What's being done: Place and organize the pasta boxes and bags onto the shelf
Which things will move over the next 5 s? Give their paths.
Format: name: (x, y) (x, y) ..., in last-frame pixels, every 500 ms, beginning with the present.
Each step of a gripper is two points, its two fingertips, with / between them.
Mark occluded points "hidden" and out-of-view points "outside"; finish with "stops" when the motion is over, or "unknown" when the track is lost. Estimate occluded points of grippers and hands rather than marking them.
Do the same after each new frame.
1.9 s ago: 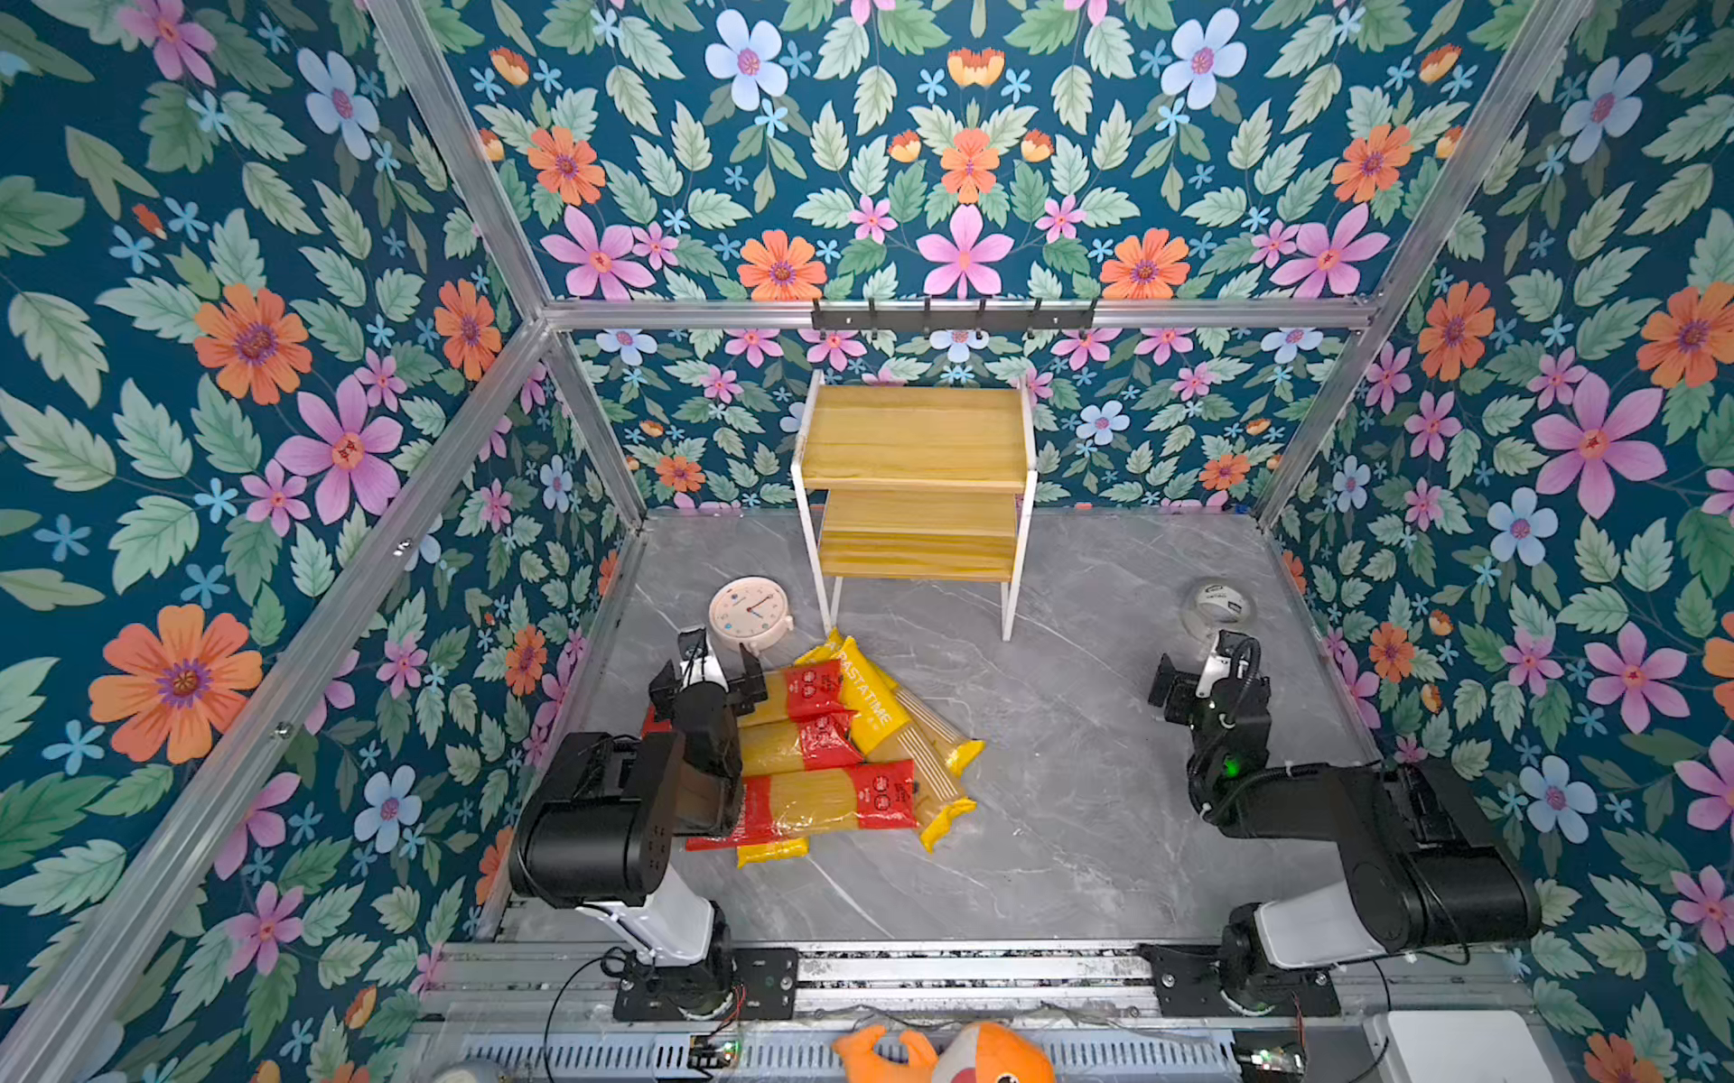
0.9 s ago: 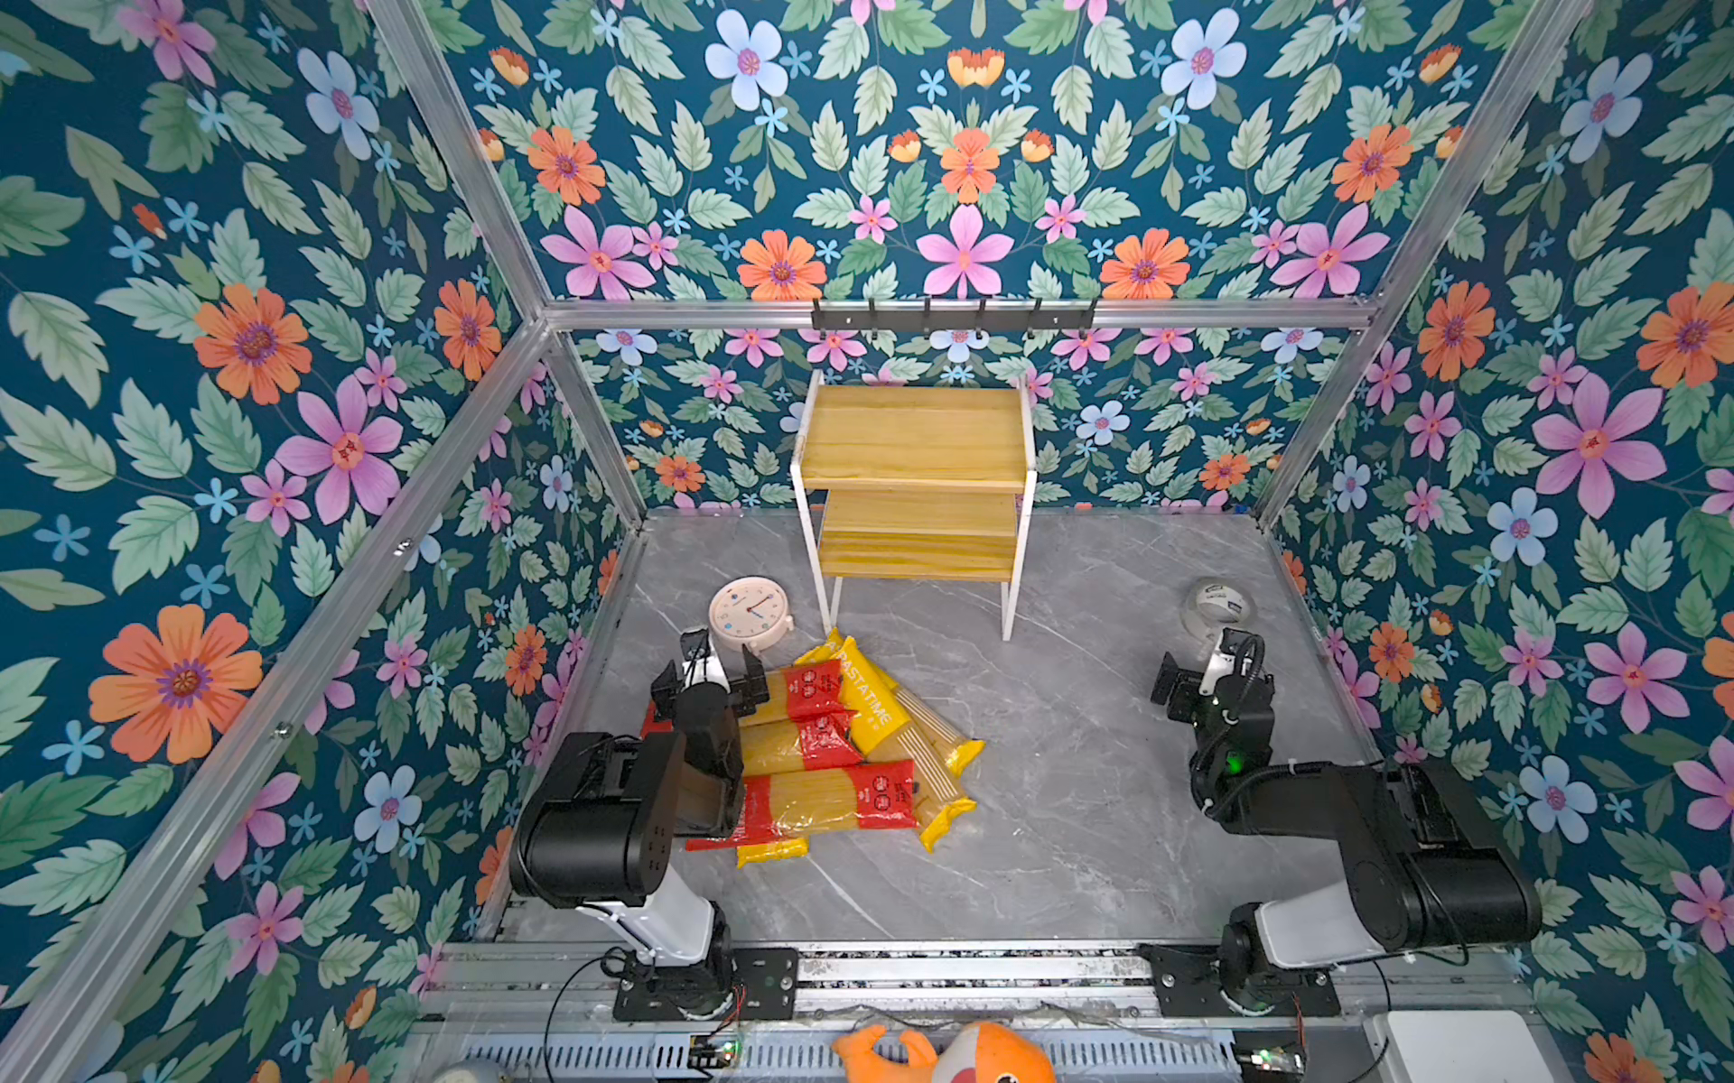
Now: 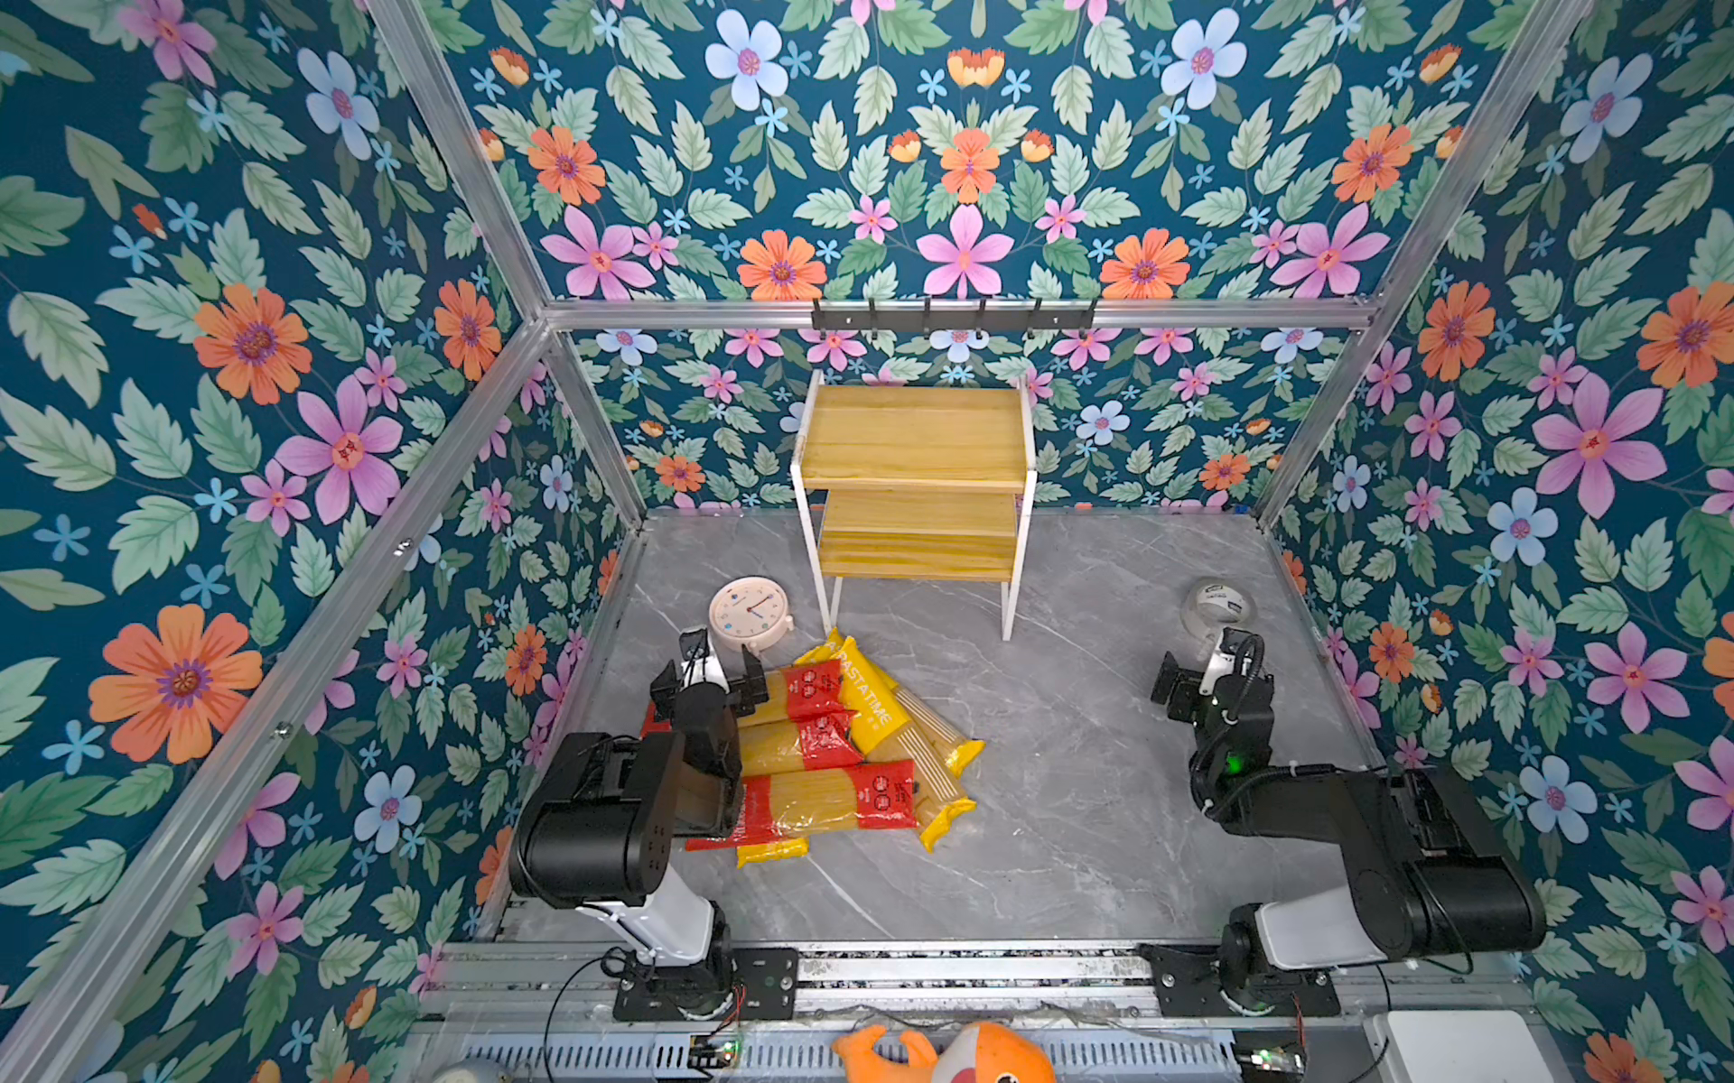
red spaghetti bag: (799, 804) (799, 804) (799, 804) (799, 804) (799, 804) (805, 804) (820, 800) (870, 772) (936, 774) (955, 774) (965, 774)
robot's left gripper: (672, 663)/(739, 649) (674, 629)/(746, 609) (753, 647)/(812, 634) (778, 684)/(828, 667) (749, 703)/(799, 678) (718, 712)/(762, 680) (718, 704)/(761, 671) (723, 683)/(766, 654) (786, 684)/(830, 663) (829, 724)/(872, 707) (901, 775)/(939, 761)
robot's right gripper: (1168, 657)/(1235, 670) (1173, 593)/(1244, 613) (1041, 707)/(1080, 718) (927, 800)/(958, 798) (859, 788)/(898, 759) (858, 831)/(880, 765) (859, 806)/(867, 761) (921, 771)/(930, 744) (945, 820)/(977, 786) (969, 762)/(1004, 751) (964, 758)/(993, 756)

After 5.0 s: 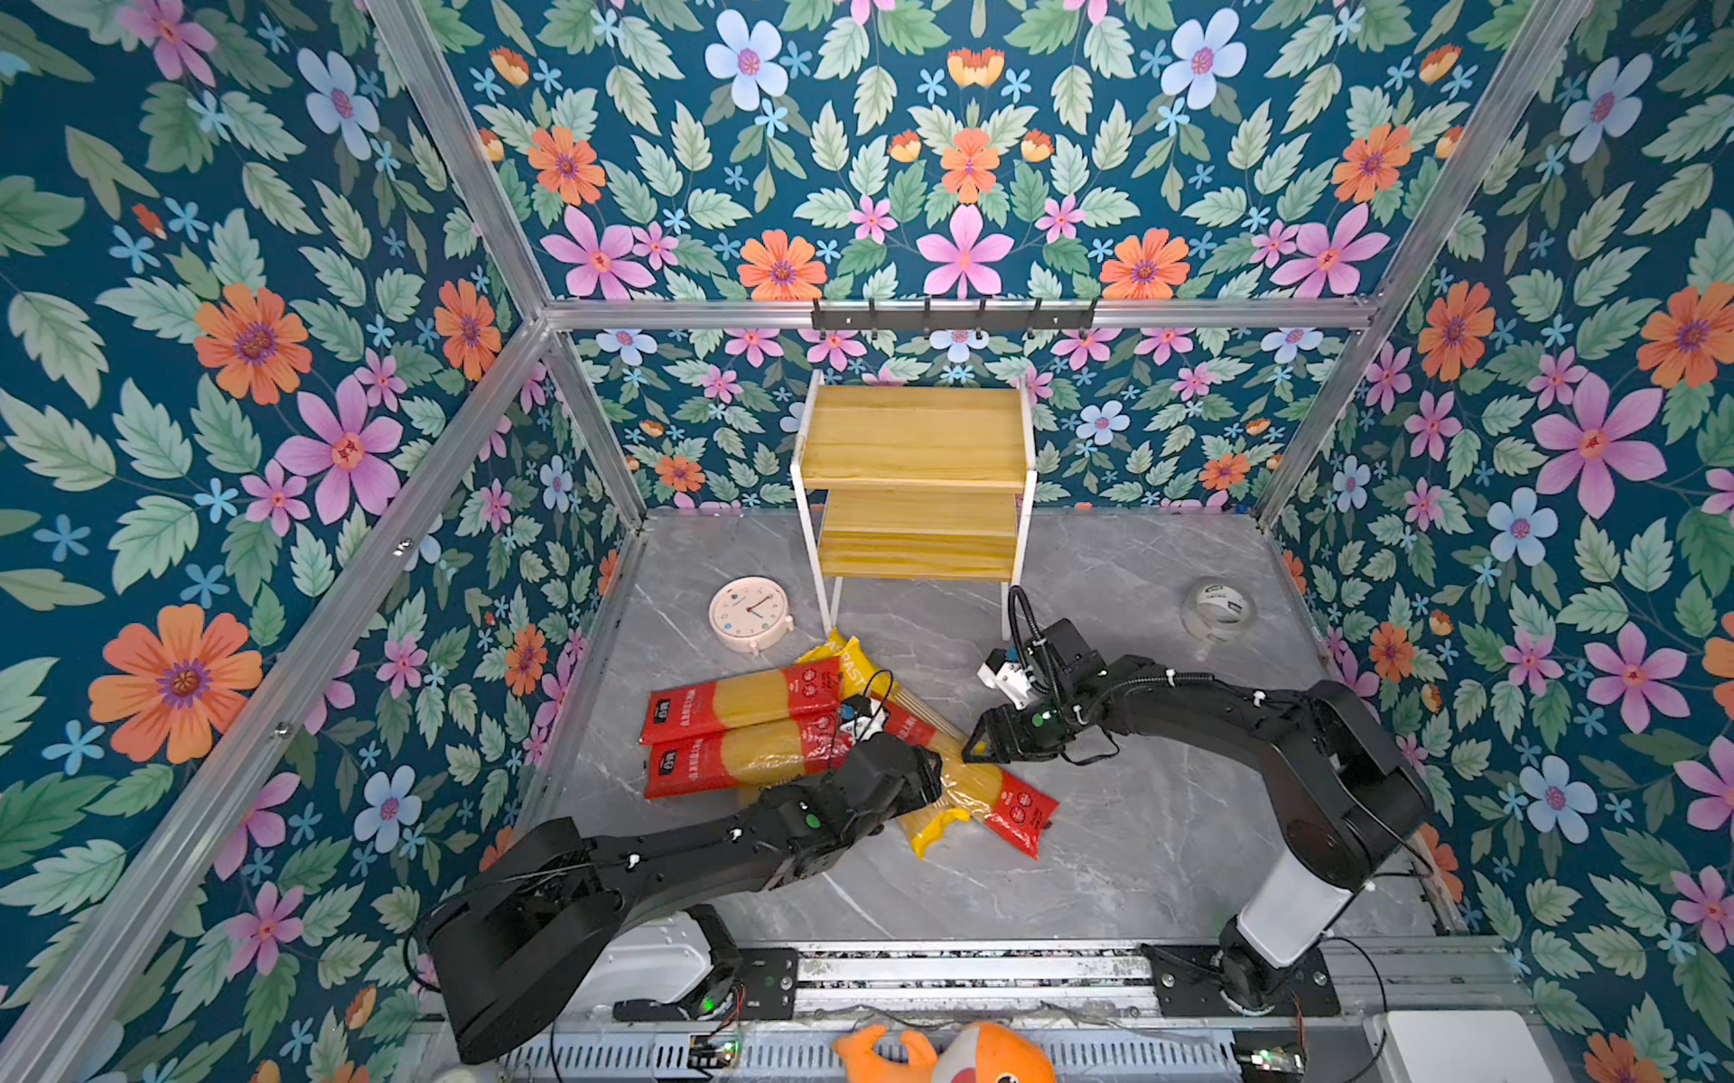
red spaghetti bag: (965, 774) (967, 786) (967, 785) (975, 750) (979, 705) (979, 681) (969, 672) (956, 660) (947, 656) (934, 627) (927, 608)
robot's left gripper: (901, 775)/(939, 761) (901, 758)/(926, 746) (906, 737)/(930, 727) (877, 691)/(907, 676) (859, 660)/(896, 648) (862, 665)/(901, 660) (915, 663)/(948, 663) (945, 643)/(965, 646) (946, 633)/(954, 635) (926, 602)/(932, 602) (919, 587)/(925, 585)
robot's right gripper: (964, 758)/(993, 756) (973, 800)/(996, 801) (982, 801)/(988, 802) (987, 771)/(992, 771) (989, 733)/(994, 732) (987, 714)/(992, 713) (975, 710)/(979, 709) (963, 699)/(967, 697) (952, 699)/(961, 696) (954, 714)/(965, 710) (945, 695)/(950, 694)

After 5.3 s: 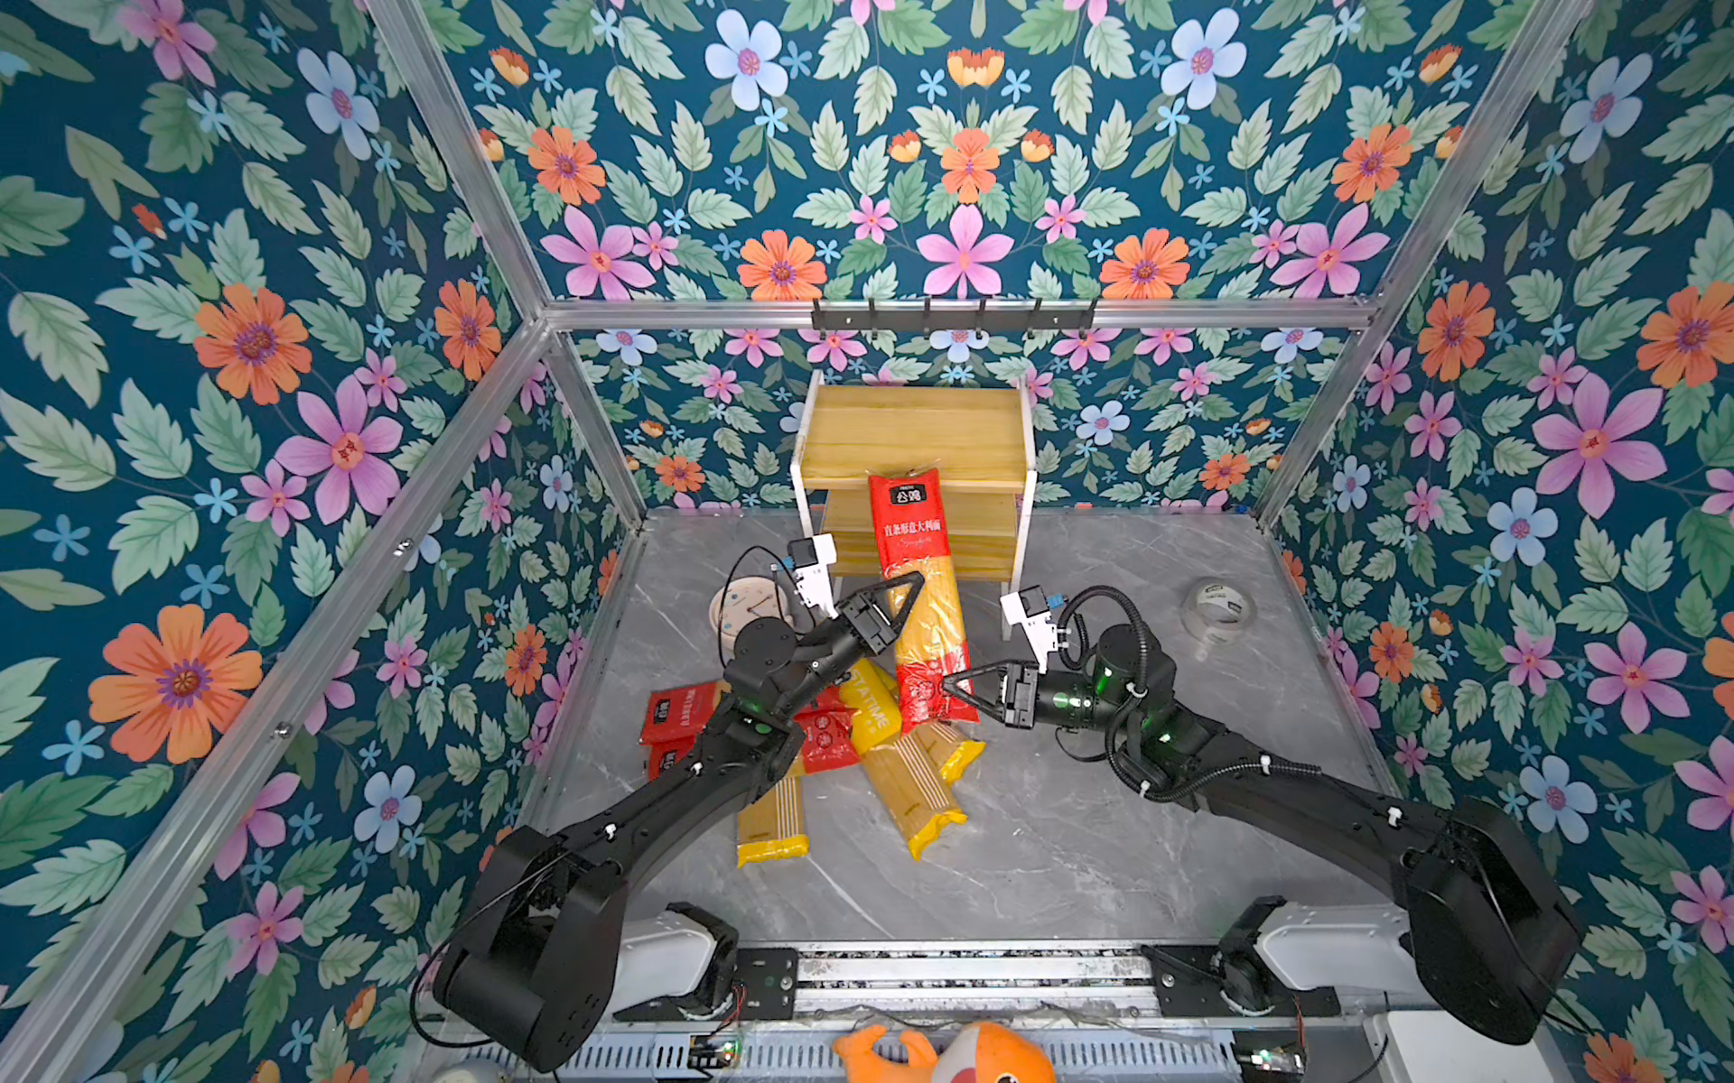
red spaghetti bag: (924, 598) (911, 528) (896, 463) (879, 447) (881, 447) (863, 445) (836, 436) stops
robot's left gripper: (914, 578)/(921, 575) (879, 550)/(894, 543) (810, 565)/(829, 545) (816, 564)/(835, 535) (864, 530)/(881, 500) (870, 496)/(872, 487) (838, 483)/(840, 475) (829, 499)/(837, 470) (785, 619)/(816, 591) (750, 695)/(791, 667) (747, 698)/(789, 671)
robot's right gripper: (944, 681)/(946, 681) (919, 614)/(921, 614) (894, 508)/(896, 511) (877, 480)/(888, 500) (924, 539)/(938, 558) (956, 609)/(972, 627) (970, 639)/(986, 656) (975, 663)/(994, 679) (900, 721)/(924, 729) (840, 753)/(866, 757) (847, 753)/(850, 753)

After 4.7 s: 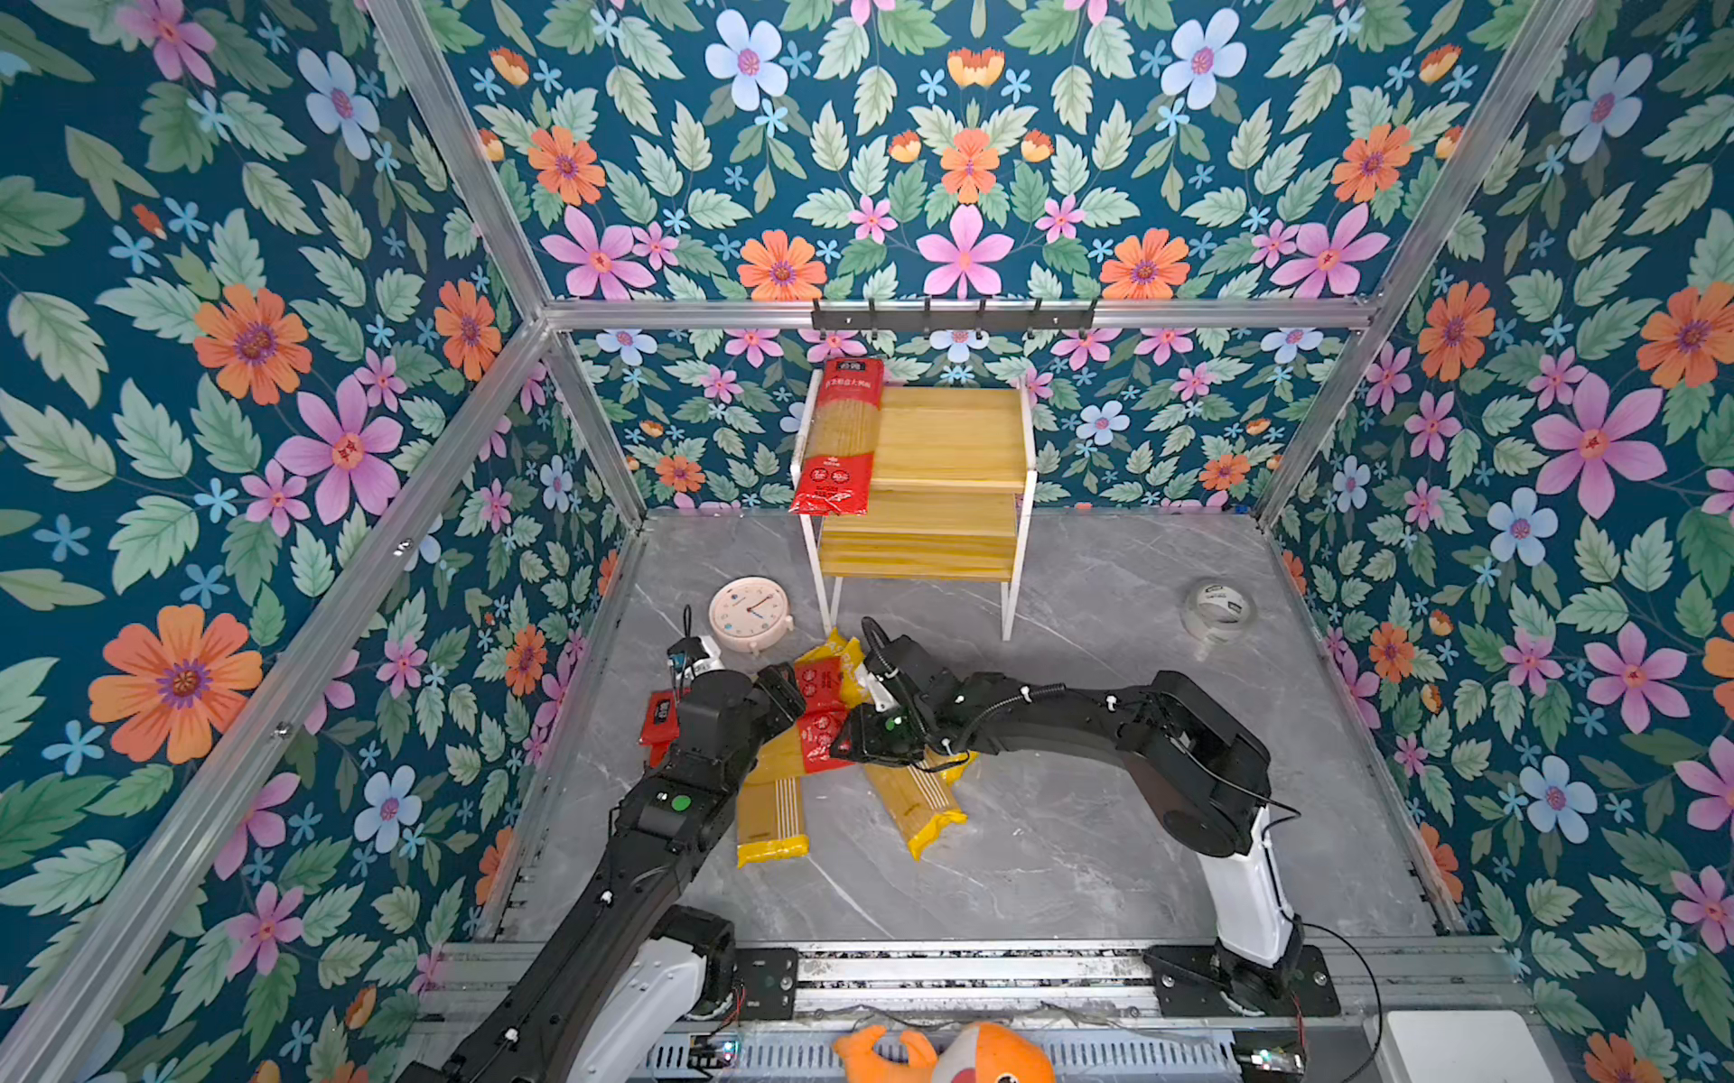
red spaghetti bag: (753, 755) (795, 759) (848, 764) (856, 772) (853, 770) (850, 767) stops
robot's left gripper: (750, 696)/(791, 669) (751, 698)/(792, 671) (809, 697)/(850, 678) (843, 718)/(888, 704) (819, 693)/(867, 683) (794, 711)/(841, 697) (783, 728)/(824, 707) (840, 787)/(884, 772) (868, 820)/(909, 802) (835, 775)/(876, 752) (835, 803)/(867, 778)
robot's right gripper: (833, 750)/(856, 753) (863, 754)/(864, 754) (973, 733)/(974, 734) (956, 759)/(973, 764) (848, 817)/(886, 821) (826, 795)/(858, 817) (831, 763)/(867, 773) (920, 703)/(957, 703) (898, 706)/(927, 707) (922, 778)/(950, 776) (889, 730)/(919, 721)

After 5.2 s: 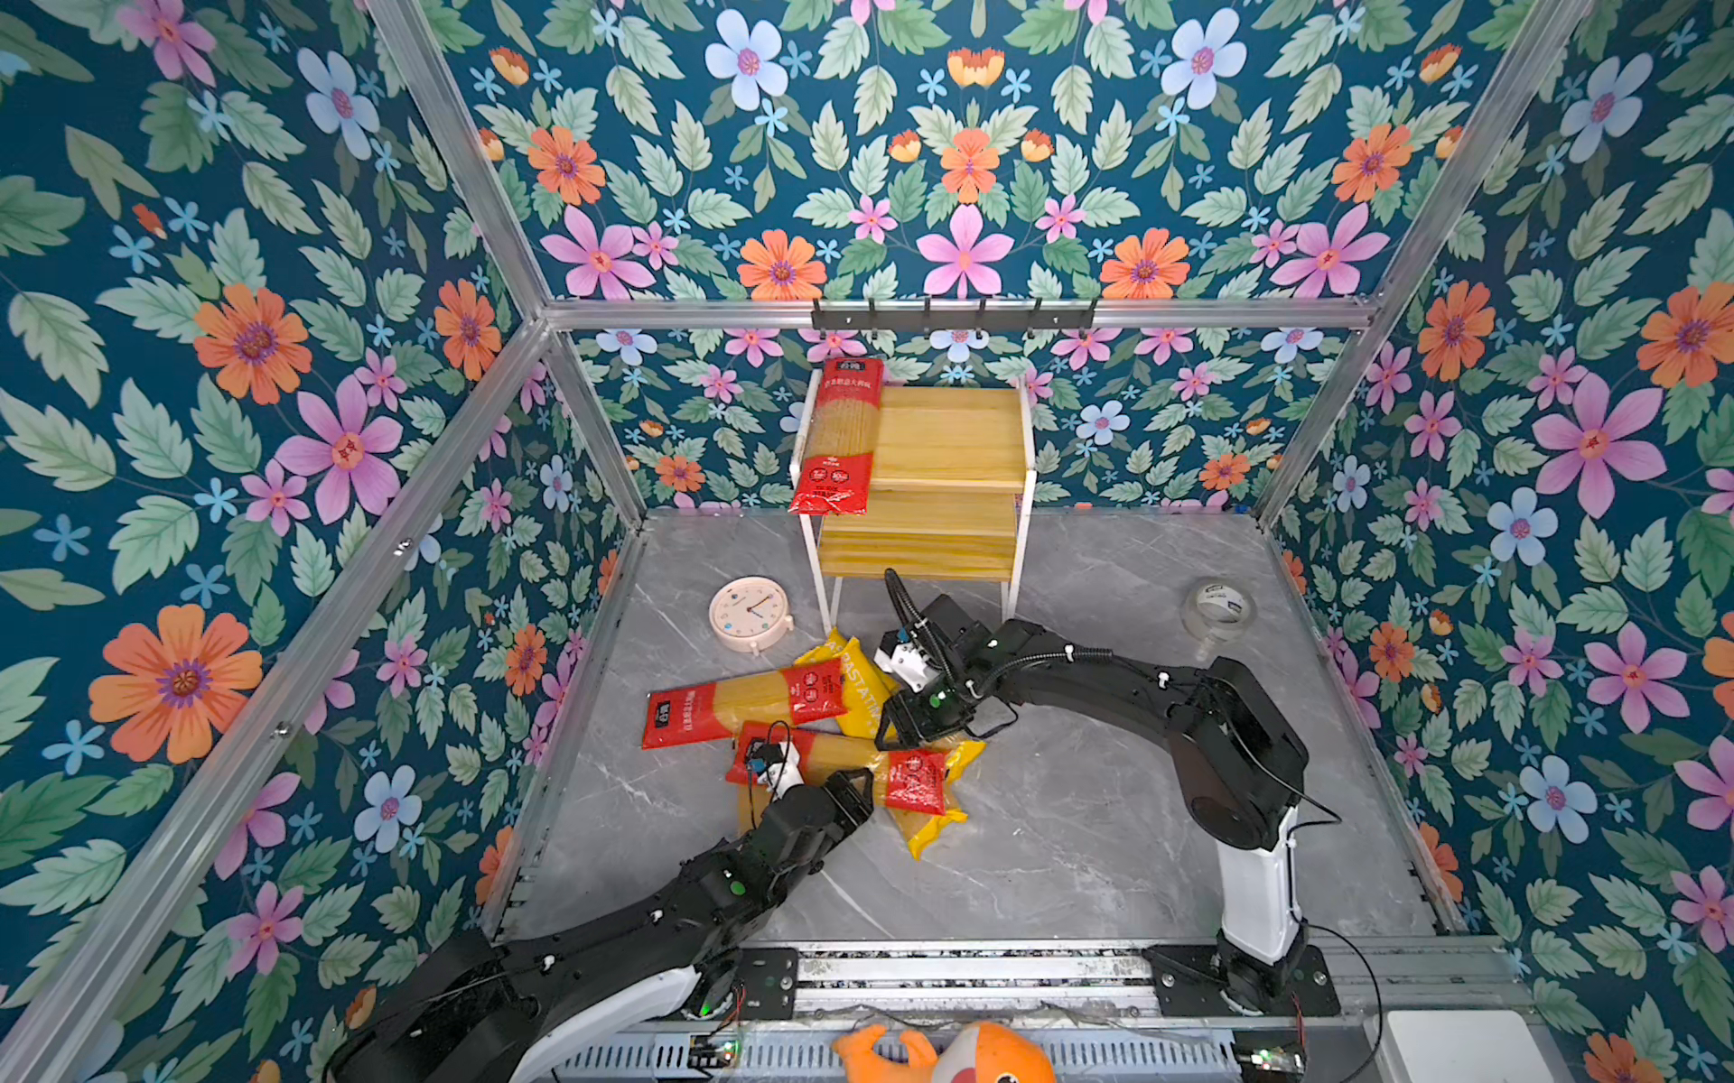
red spaghetti bag: (837, 769) (835, 769) (840, 769) (871, 751) (887, 764) (892, 764) (898, 764) (916, 754) (915, 746) (913, 726) (889, 693)
robot's left gripper: (839, 800)/(869, 776) (846, 794)/(862, 779) (855, 789)/(868, 775) (872, 771)/(894, 755) (850, 778)/(878, 759) (856, 794)/(885, 776) (866, 780)/(896, 764) (851, 709)/(890, 700) (852, 716)/(884, 706) (848, 722)/(881, 706) (855, 703)/(880, 692)
robot's right gripper: (880, 744)/(908, 735) (882, 768)/(905, 762) (899, 767)/(901, 767) (938, 752)/(939, 751) (936, 757)/(958, 752) (916, 757)/(940, 747) (924, 768)/(926, 766) (942, 762)/(944, 761) (944, 757)/(946, 756) (937, 739)/(938, 739) (911, 711)/(912, 710)

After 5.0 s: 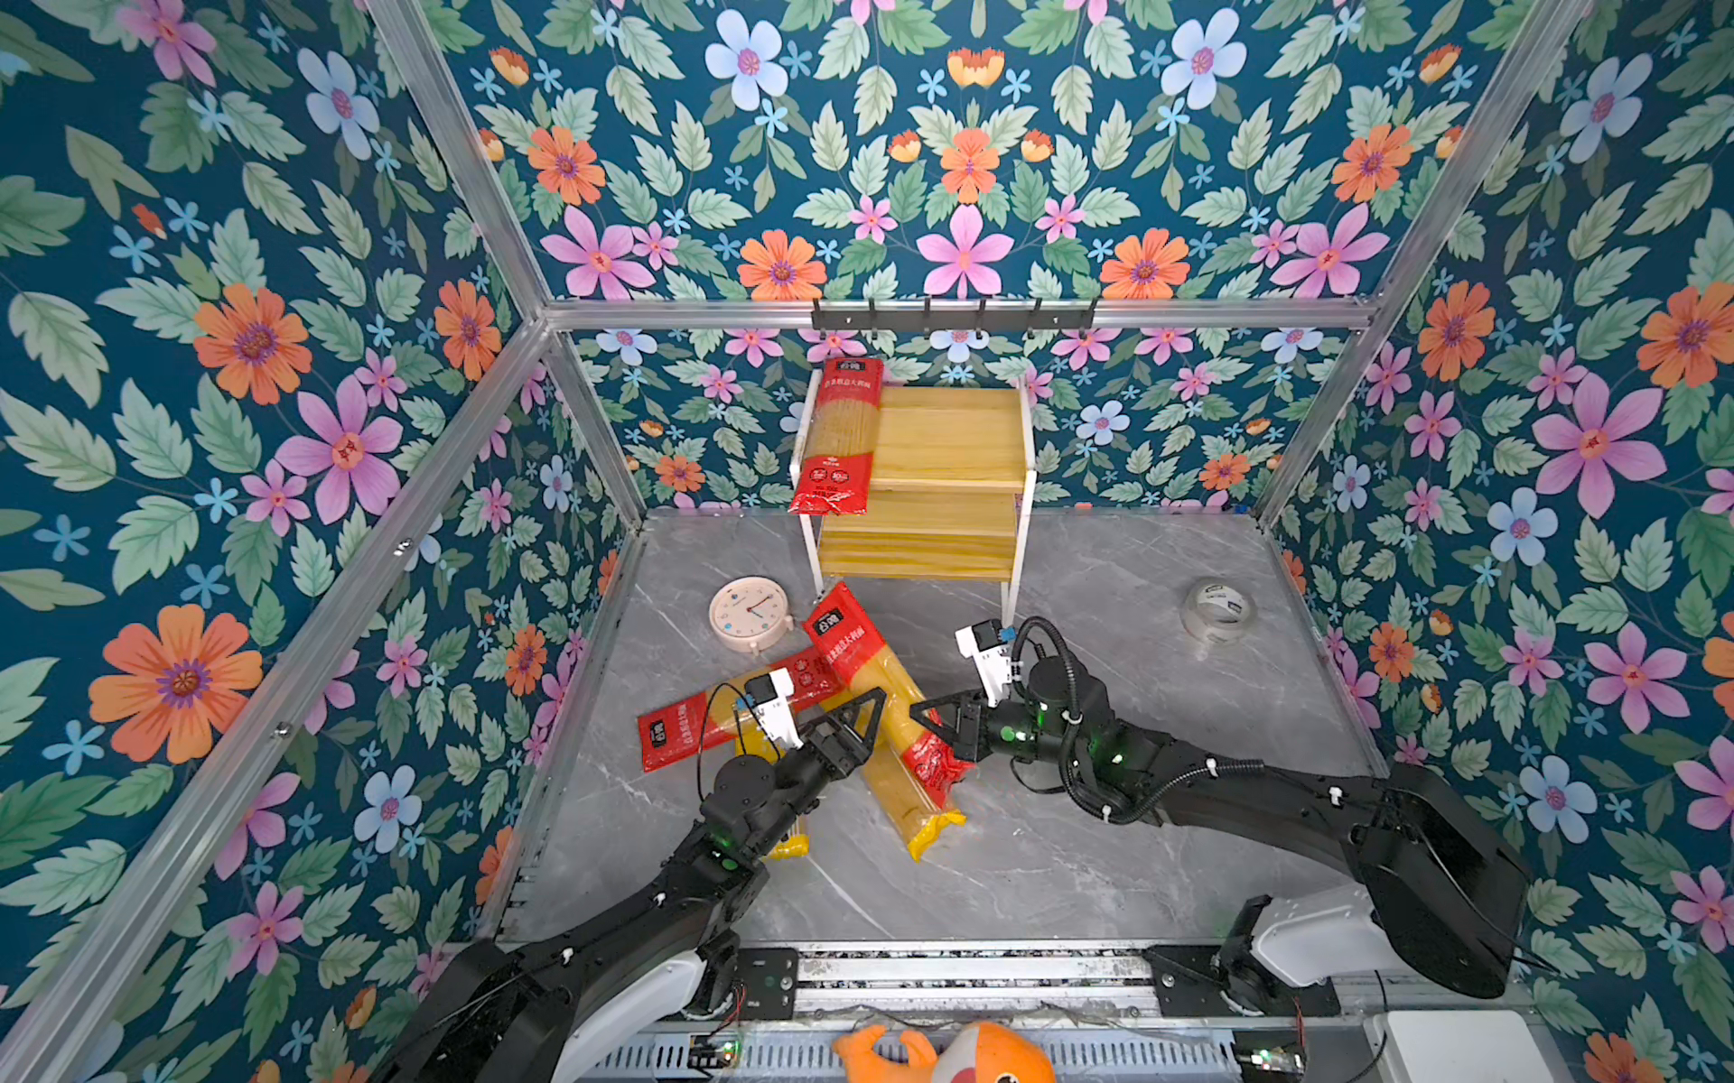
red spaghetti bag: (889, 693) (875, 669) (864, 650) (875, 625) (875, 609) (890, 587) (904, 564) (928, 501) (938, 446) (920, 443) (916, 441)
robot's left gripper: (855, 703)/(880, 692) (868, 660)/(887, 657) (876, 643)/(884, 643) (885, 620)/(893, 619) (891, 603)/(899, 602) (916, 583)/(924, 581) (915, 570)/(922, 567) (881, 504)/(905, 491) (808, 552)/(841, 536) (792, 625)/(828, 605) (798, 665)/(830, 645)
robot's right gripper: (911, 711)/(912, 710) (895, 690)/(896, 689) (895, 684)/(896, 684) (896, 708)/(918, 699) (893, 719)/(914, 702) (902, 707)/(918, 695) (923, 677)/(928, 675) (921, 585)/(923, 587) (920, 510)/(924, 516) (900, 485)/(908, 499) (915, 496)/(920, 503)

